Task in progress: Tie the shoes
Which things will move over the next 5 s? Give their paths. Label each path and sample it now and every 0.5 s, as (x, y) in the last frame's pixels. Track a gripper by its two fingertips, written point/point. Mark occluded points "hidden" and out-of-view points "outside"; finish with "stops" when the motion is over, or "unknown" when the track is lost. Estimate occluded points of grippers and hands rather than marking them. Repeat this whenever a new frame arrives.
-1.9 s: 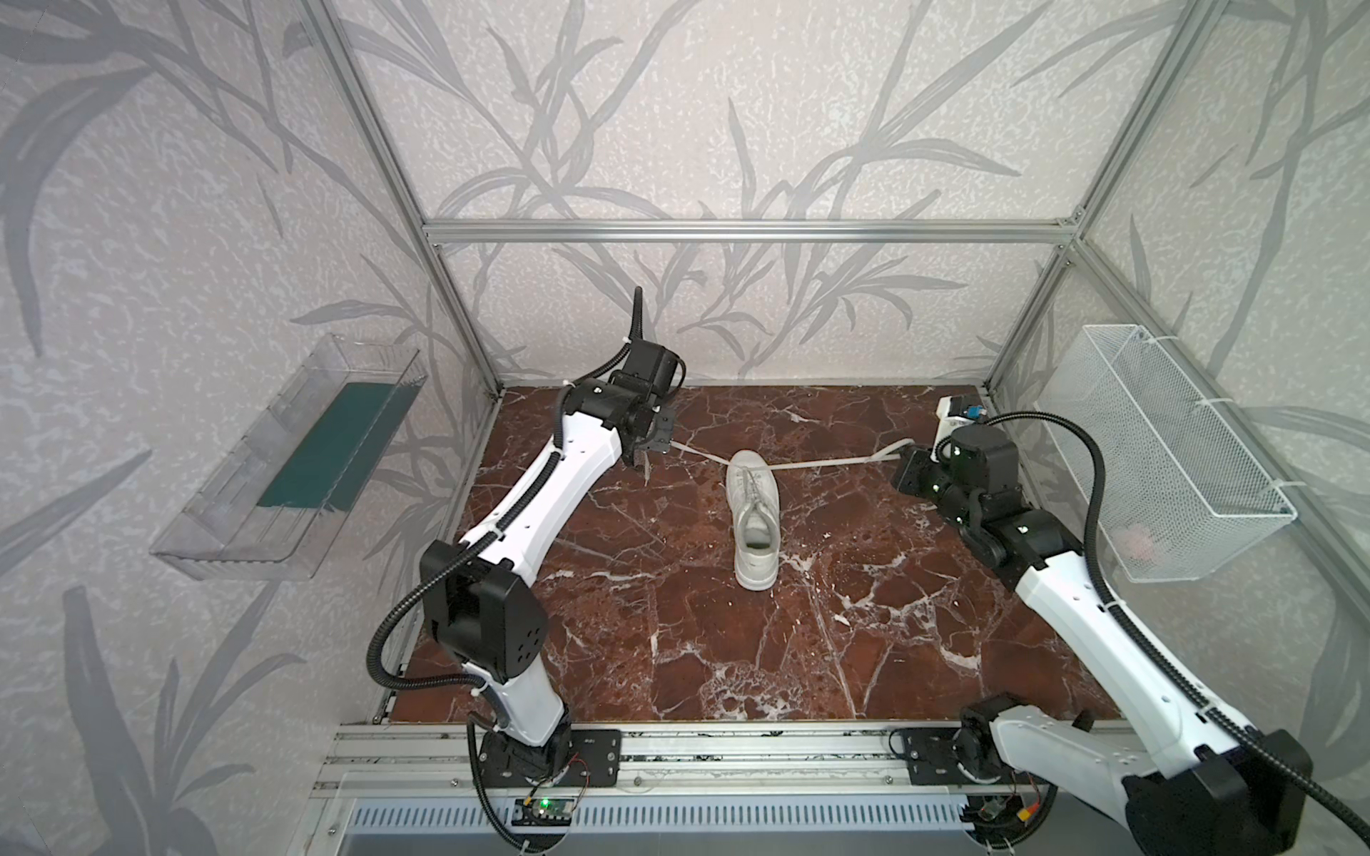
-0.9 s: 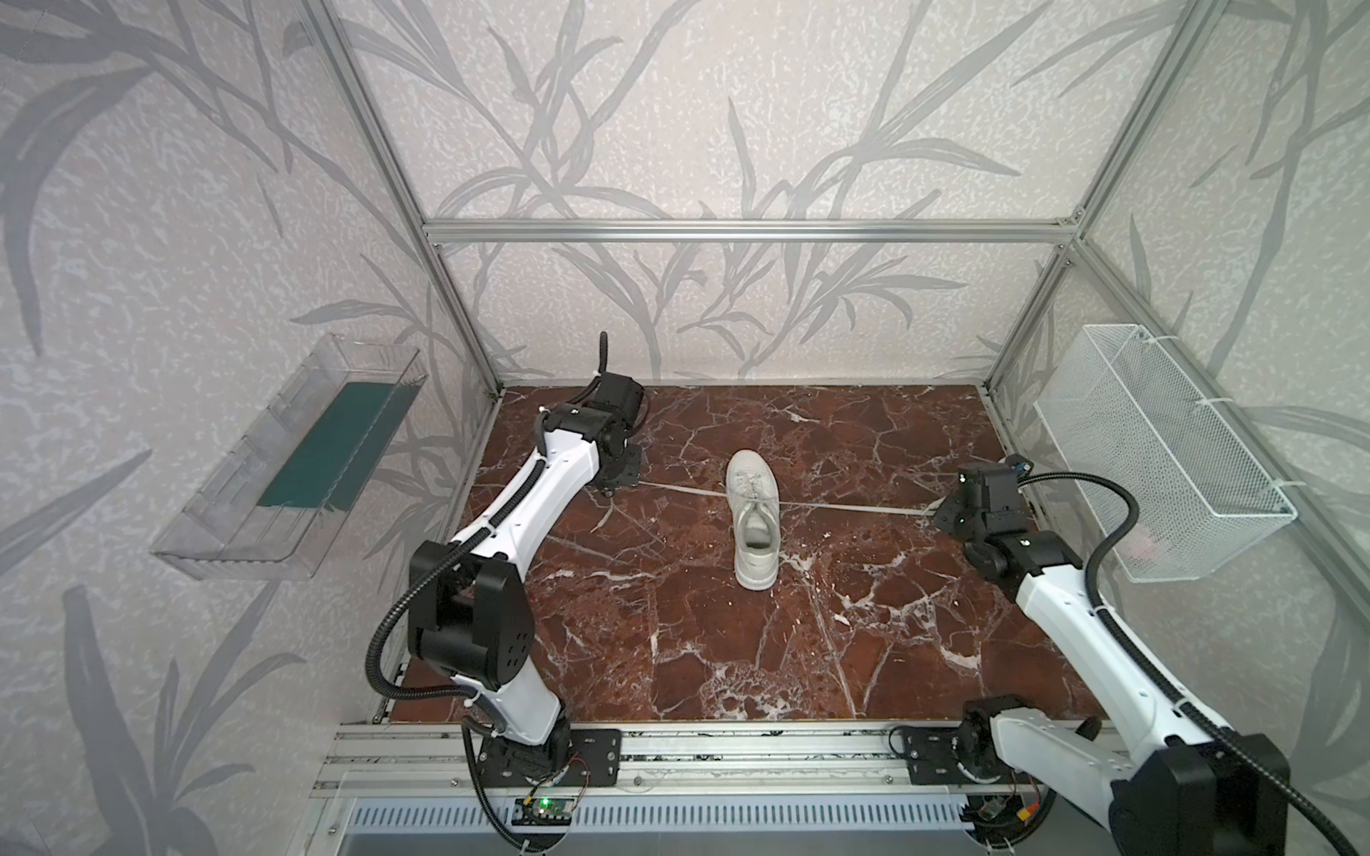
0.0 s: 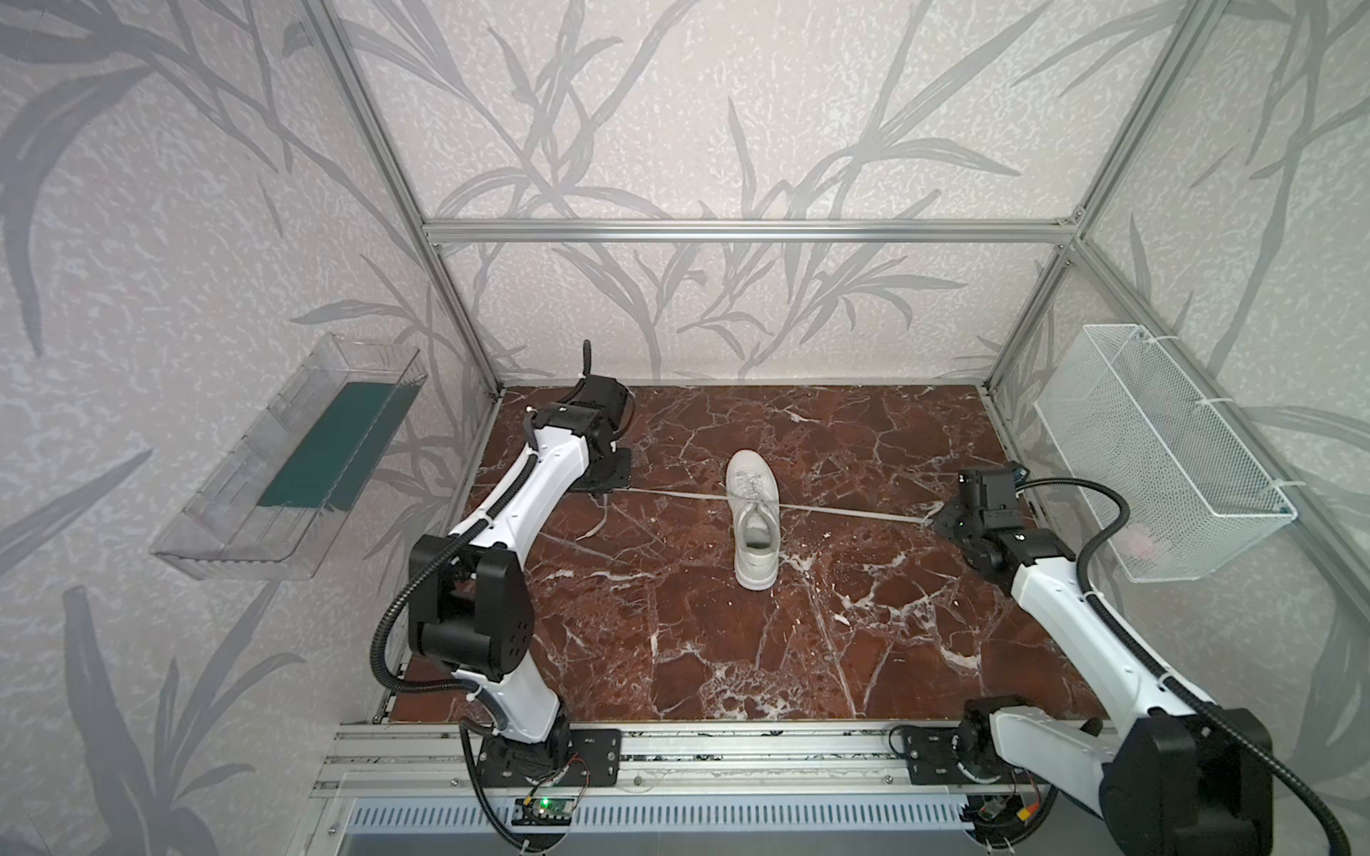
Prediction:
white shoelace: (753, 503) (753, 516) (751, 516) (732, 510) (715, 506) (700, 504) (692, 503) stops
robot's left gripper: (604, 485)/(604, 485) (626, 519)/(641, 516) (607, 513)/(633, 509) (604, 512)/(630, 507) (601, 516)/(627, 511) (599, 521)/(625, 516) (600, 530)/(626, 523) (602, 540)/(628, 533) (604, 539)/(630, 532) (606, 538)/(631, 530) (648, 532)/(671, 536)
robot's right gripper: (962, 519)/(962, 519) (937, 500)/(938, 500) (919, 476)/(919, 476) (818, 437)/(818, 437) (750, 438)/(750, 438) (709, 447)/(709, 447) (684, 460)/(684, 460) (663, 453)/(663, 453) (656, 452)/(656, 452) (652, 459)/(682, 469) (688, 454)/(718, 464)

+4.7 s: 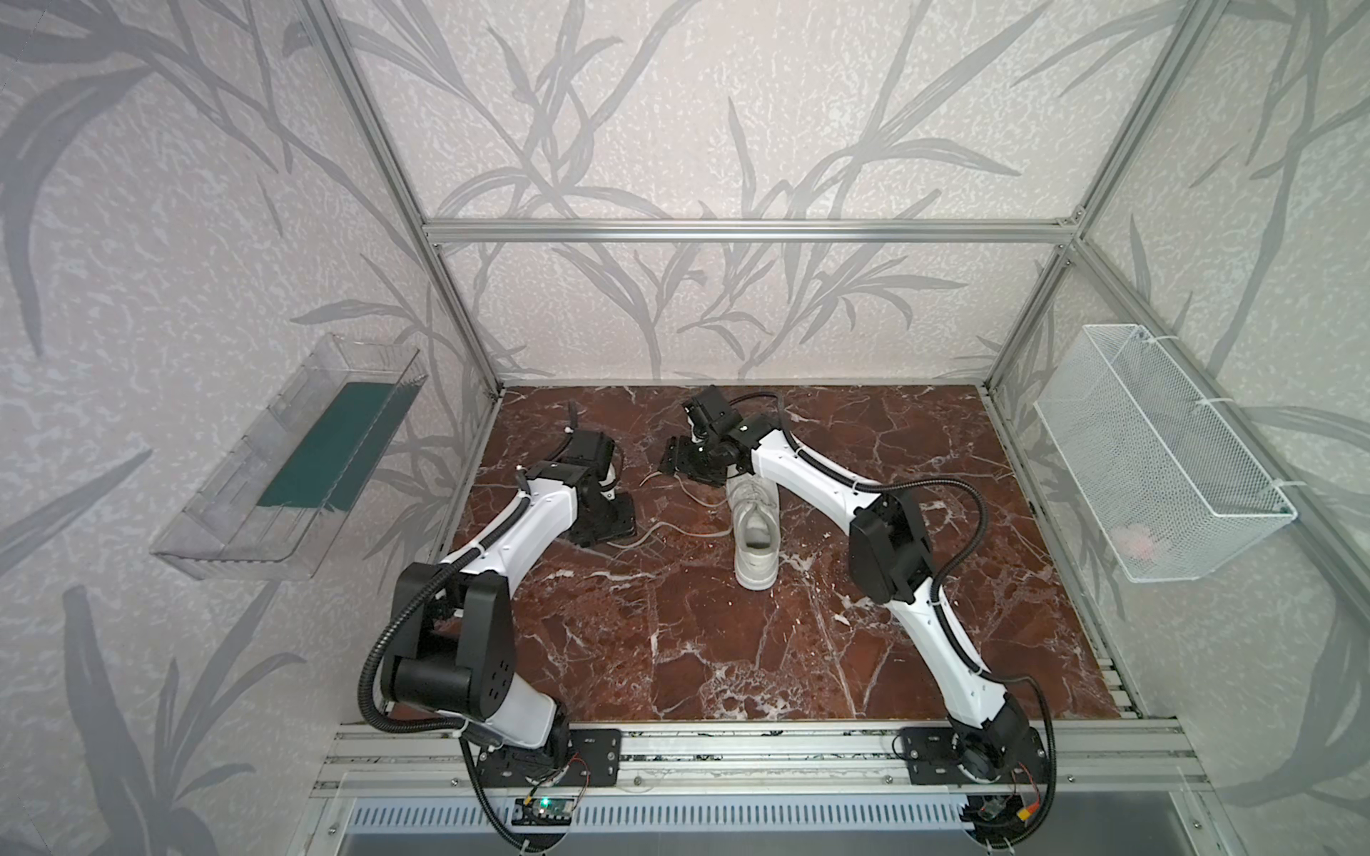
white shoelace: (687, 507) (689, 510) (689, 511) (689, 511) (690, 512) (691, 514) (692, 514) (693, 514) (701, 508) (711, 501) (718, 496)
robot's left gripper: (613, 535)/(638, 530) (670, 532)/(689, 544) (694, 527)/(704, 544) (704, 517)/(718, 531) (705, 526)/(721, 537) (711, 525)/(724, 536) (724, 531)/(730, 537) (721, 534)/(721, 534) (732, 487)/(732, 487) (744, 460)/(744, 460) (749, 463)/(749, 463)
robot's right gripper: (660, 466)/(690, 474) (736, 428)/(763, 441) (806, 438)/(833, 453) (819, 437)/(846, 453) (829, 434)/(855, 449) (832, 439)/(859, 454) (842, 467)/(870, 480) (850, 461)/(878, 474) (856, 473)/(884, 486) (837, 473)/(862, 485) (769, 488)/(785, 486)

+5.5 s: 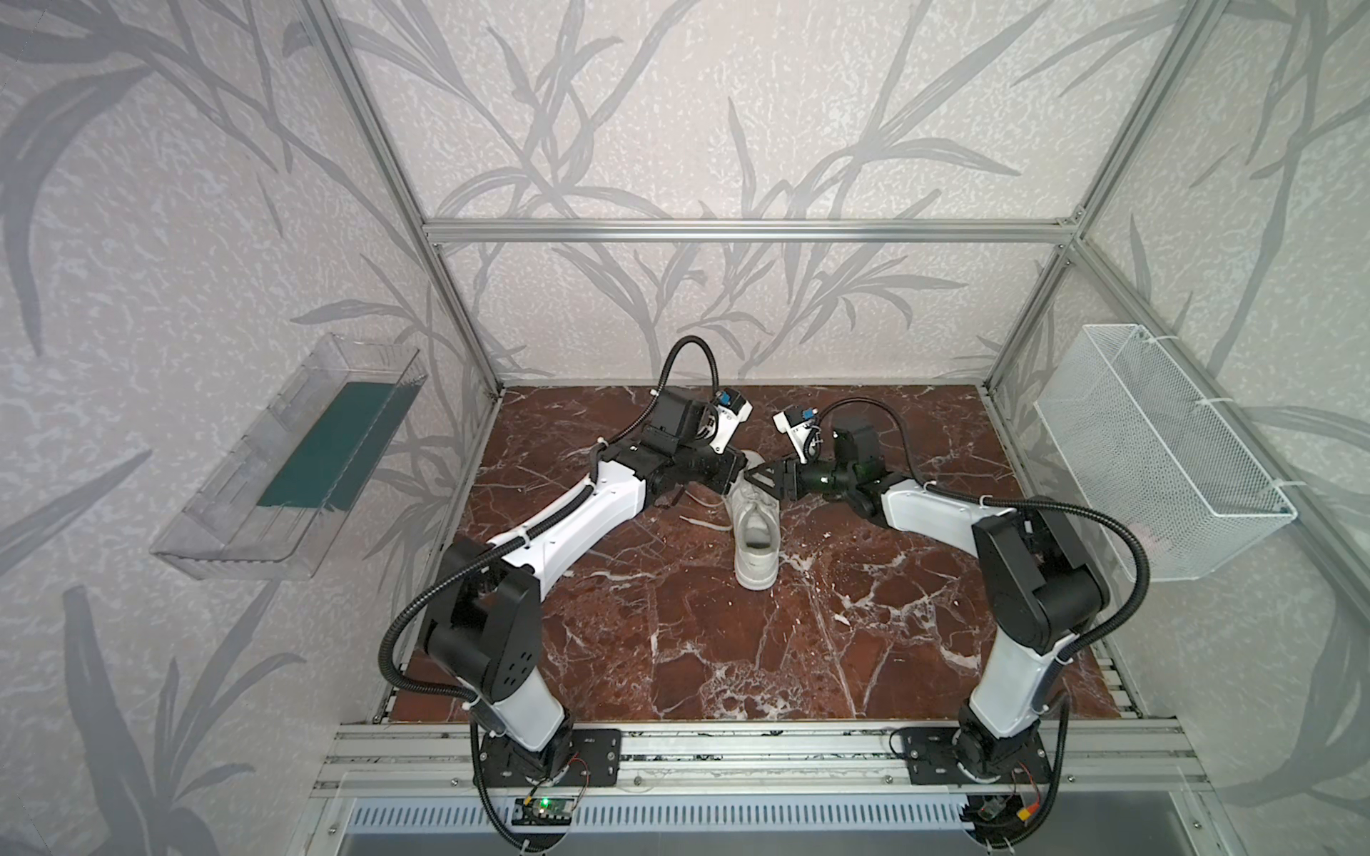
robot's left gripper: (746, 462)/(746, 462) (744, 463)/(744, 463) (739, 460)/(739, 460) (738, 478)/(738, 478) (747, 492)/(747, 492) (755, 468)/(755, 468) (762, 467)/(762, 467) (766, 470)/(766, 470) (771, 475)/(771, 475) (768, 468)/(775, 469) (762, 458)/(782, 462)
robot's right gripper: (745, 476)/(756, 471) (739, 468)/(742, 466) (738, 464)/(739, 464) (752, 469)/(752, 469) (761, 481)/(763, 480) (757, 469)/(767, 468) (762, 469)/(774, 469) (781, 474)/(793, 476) (788, 469)/(801, 472) stops

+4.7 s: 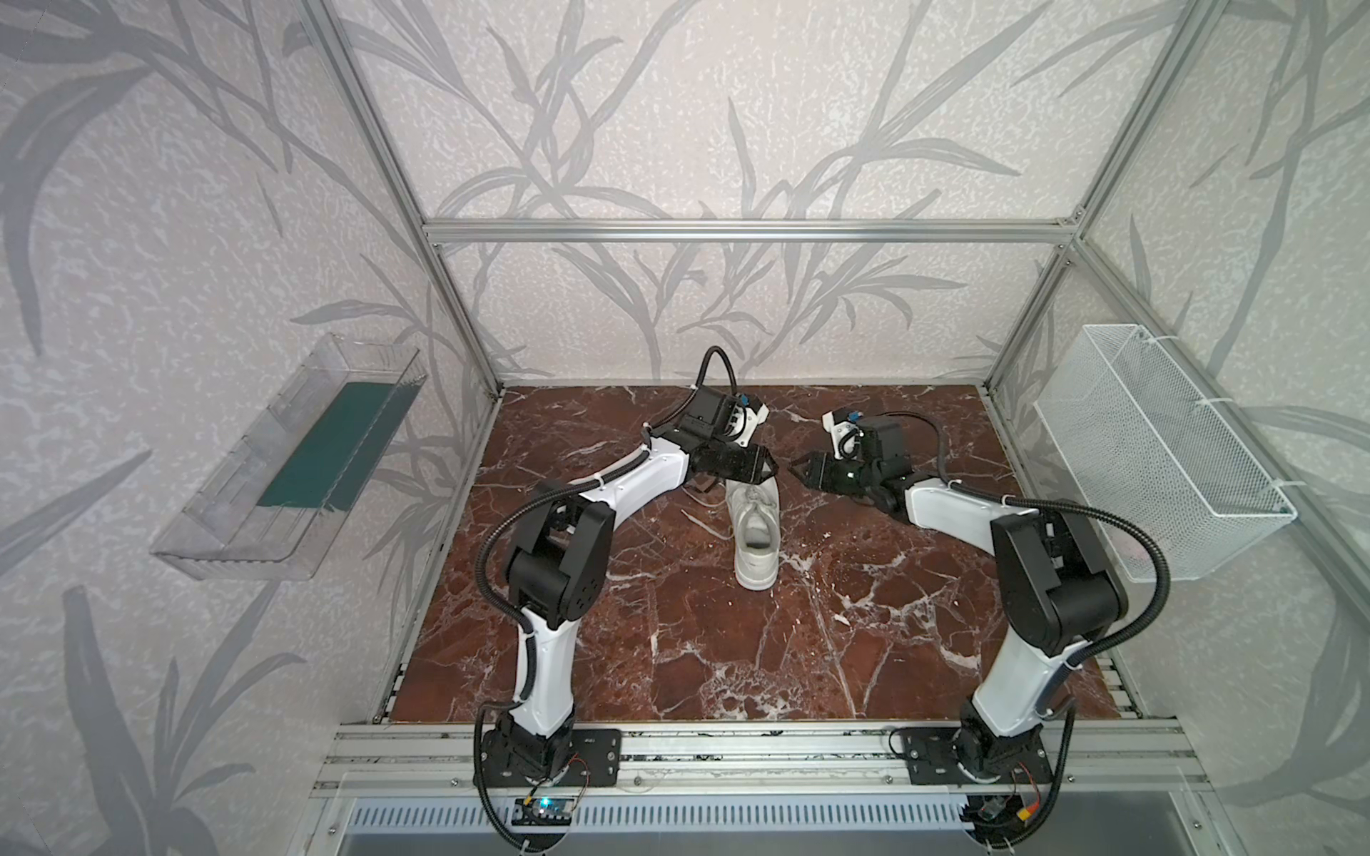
robot's left gripper: (764, 467)/(779, 470) (751, 449)/(772, 454) (694, 464)/(709, 469) (685, 507)/(688, 508) (707, 510)/(708, 510) (703, 524)/(704, 524) (702, 535)/(703, 535) (701, 539)/(711, 541) (698, 506)/(711, 517) (701, 490)/(709, 505) (711, 493)/(716, 512)
robot's right gripper: (790, 467)/(802, 470) (797, 465)/(810, 469) (802, 472)/(815, 477) (794, 461)/(807, 466) (797, 469)/(811, 474) (806, 470)/(819, 475) (809, 472)/(821, 476) (812, 472)/(824, 477) stops

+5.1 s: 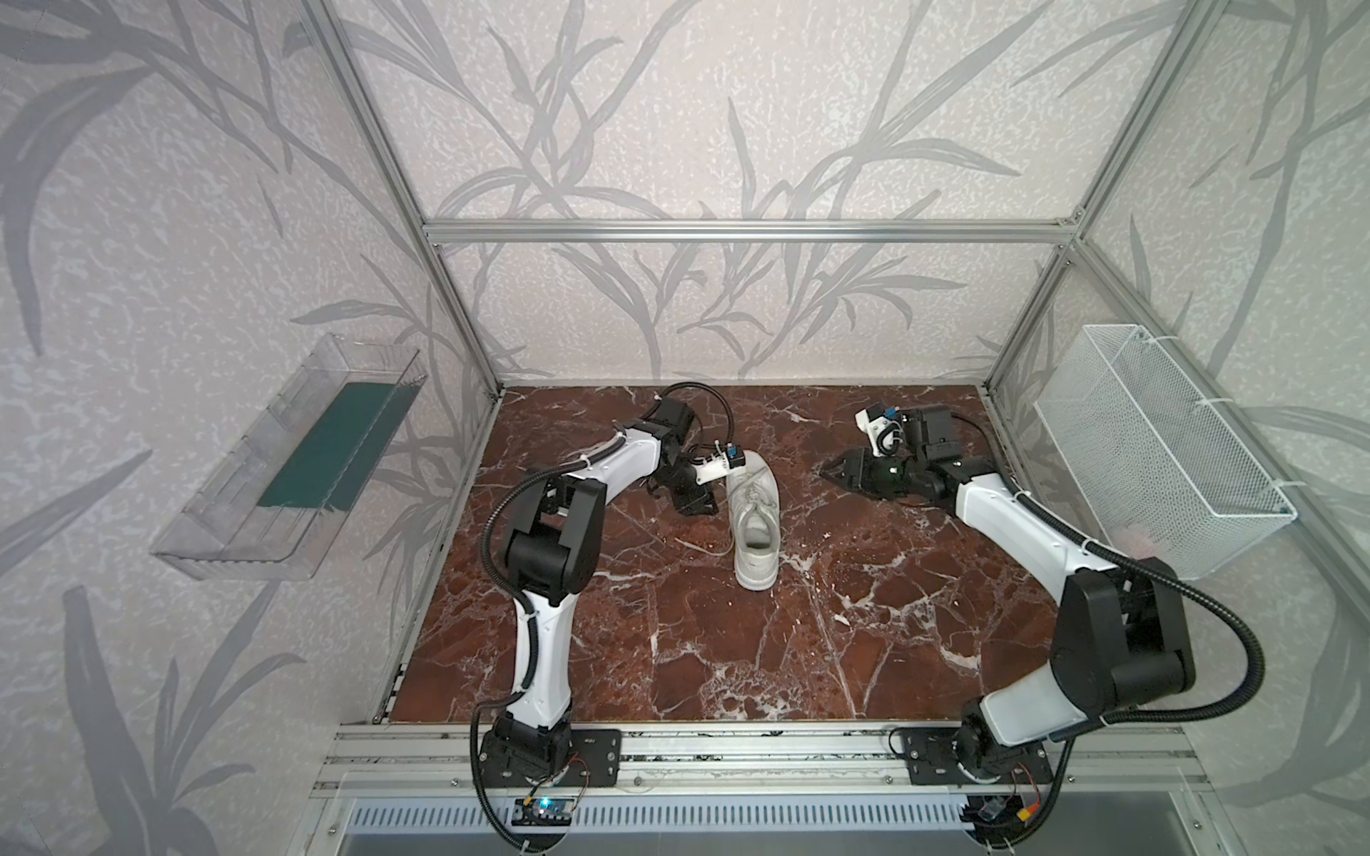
robot's left gripper: (713, 493)/(718, 511) (719, 496)/(722, 511) (725, 497)/(726, 502) (724, 500)/(724, 500) (724, 499)/(724, 500) (723, 494)/(723, 494) (724, 483)/(724, 483) stops
robot's right gripper: (821, 472)/(834, 477) (823, 473)/(835, 478) (824, 472)/(837, 477) (826, 471)/(839, 476) (818, 469)/(830, 474) (792, 476)/(798, 479) (776, 475)/(781, 478) (767, 474)/(777, 482) (757, 471)/(767, 479) (751, 464)/(760, 472) (759, 460)/(762, 463)

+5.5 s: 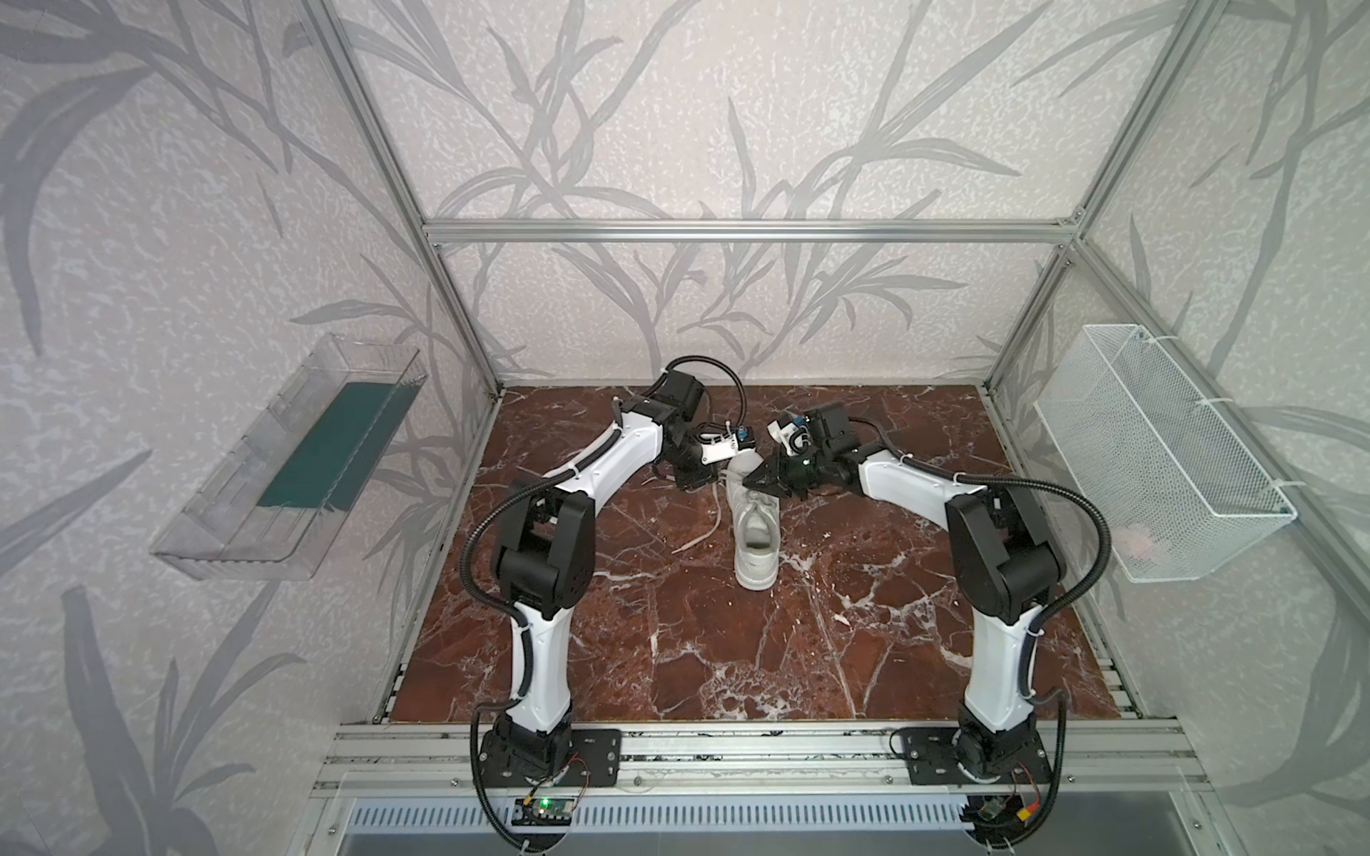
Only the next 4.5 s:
robot's left gripper: (718, 476)/(718, 476) (721, 466)/(721, 466) (723, 456)/(723, 456) (726, 475)/(726, 475) (729, 477)/(729, 477) (729, 484)/(729, 484) (731, 486)/(731, 486) (732, 491)/(732, 491) stops
robot's right gripper: (744, 482)/(746, 484) (748, 486)/(750, 487) (749, 487)/(750, 488) (747, 472)/(754, 477) (778, 486)/(785, 492) (782, 509)/(784, 511) (775, 513)/(777, 516) (768, 509)/(769, 512) (759, 490)/(760, 493) (756, 490)/(757, 493)

